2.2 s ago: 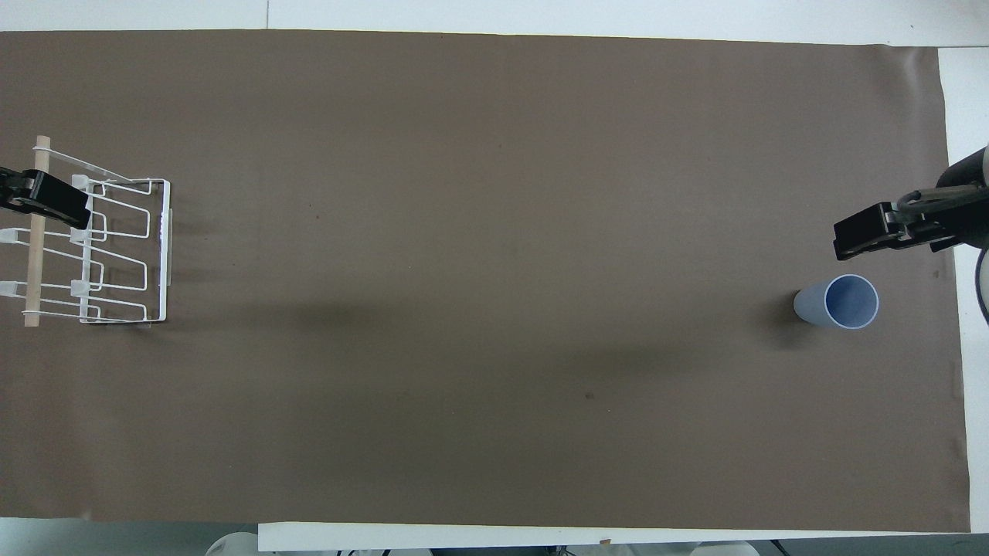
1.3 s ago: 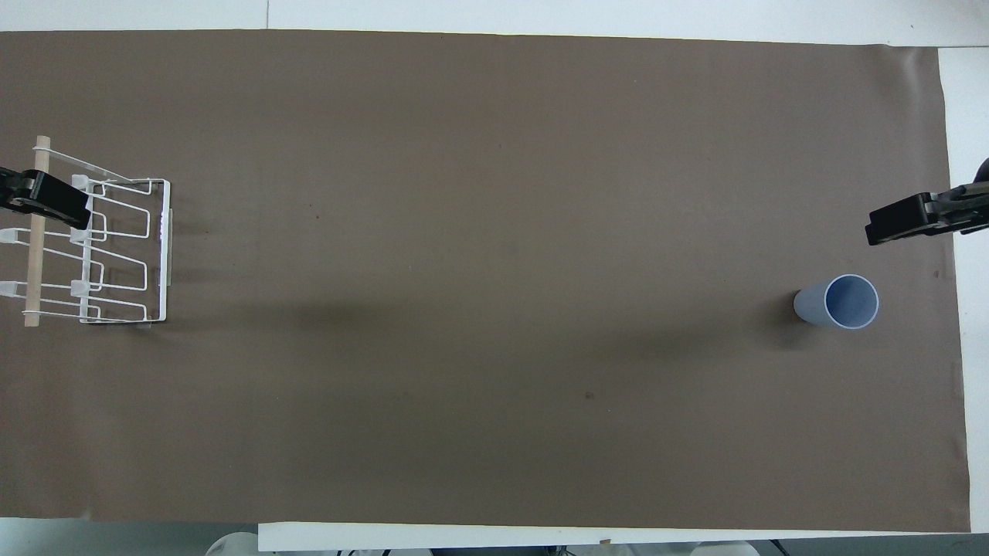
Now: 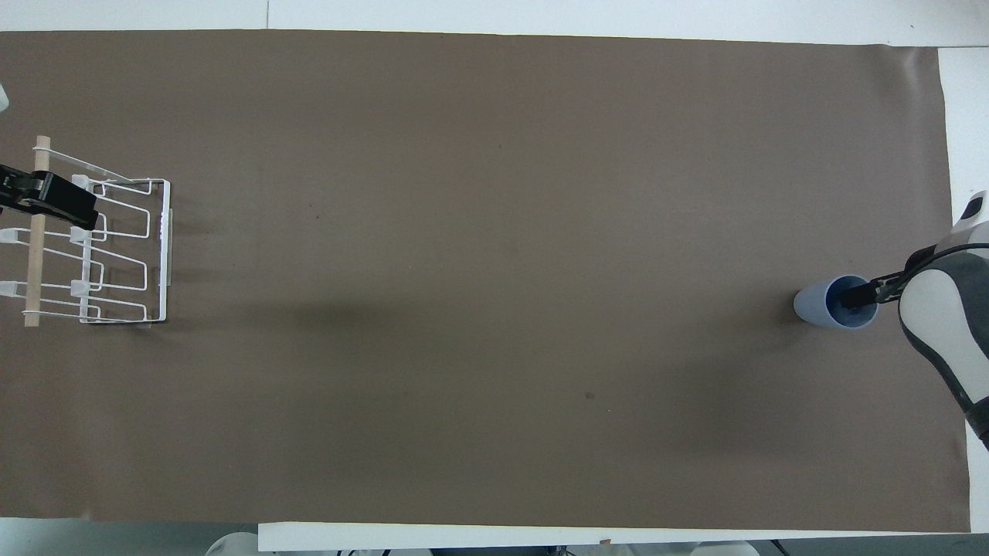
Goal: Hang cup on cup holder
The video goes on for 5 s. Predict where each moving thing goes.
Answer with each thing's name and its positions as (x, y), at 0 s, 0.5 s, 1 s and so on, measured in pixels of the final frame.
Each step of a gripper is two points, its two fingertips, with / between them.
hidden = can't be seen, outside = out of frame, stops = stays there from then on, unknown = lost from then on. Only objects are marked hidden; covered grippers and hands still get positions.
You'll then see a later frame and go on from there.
blue plastic cup: (838, 303) (838, 302) (833, 295) (766, 274) (607, 258) (485, 271) (401, 281) (406, 283) (390, 281) (282, 248) (182, 229)
robot's left gripper: (83, 219)/outside (66, 242)/outside (63, 249)/outside (140, 213)/(64, 250) (234, 183)/(201, 261) (326, 200)/(313, 285) (394, 233)/(382, 316) (408, 252)/(398, 315) (412, 256)/(402, 319) (262, 217)/(241, 273) (147, 195)/(106, 235)
robot's right gripper: (897, 285)/(843, 299) (868, 293)/(849, 299) (860, 297)/(857, 298) (801, 262)/(799, 263) (628, 267)/(626, 266) (482, 279)/(480, 277) (421, 297)/(419, 296) (424, 298)/(422, 297) (448, 285)/(424, 266) (650, 206)/(624, 160) (809, 200)/(753, 181)

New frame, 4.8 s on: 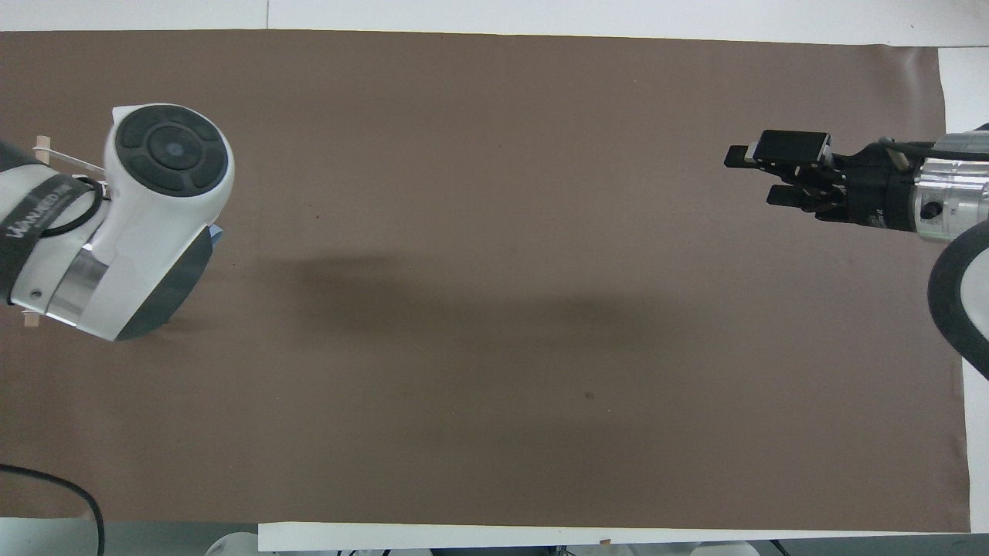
blue plastic cup: (182, 229) hidden (52, 154) (31, 148) (37, 155) (64, 169) (99, 186) hidden hidden (114, 190) (114, 190)
robot's left gripper: (179, 207)/(141, 251) (88, 165)/(51, 209) (57, 139)/(26, 184) (31, 134)/(5, 182) (32, 138)/(13, 189) (51, 147)/(37, 197) (61, 140)/(44, 201) (67, 140)/(53, 201) (24, 137)/outside outside (72, 224)/outside
robot's right gripper: (765, 194)/(726, 160) (903, 205)/(822, 204) outside/(928, 209) outside/(918, 222) outside/(905, 232) outside/(903, 238) outside/(905, 241) outside/(914, 258) stops

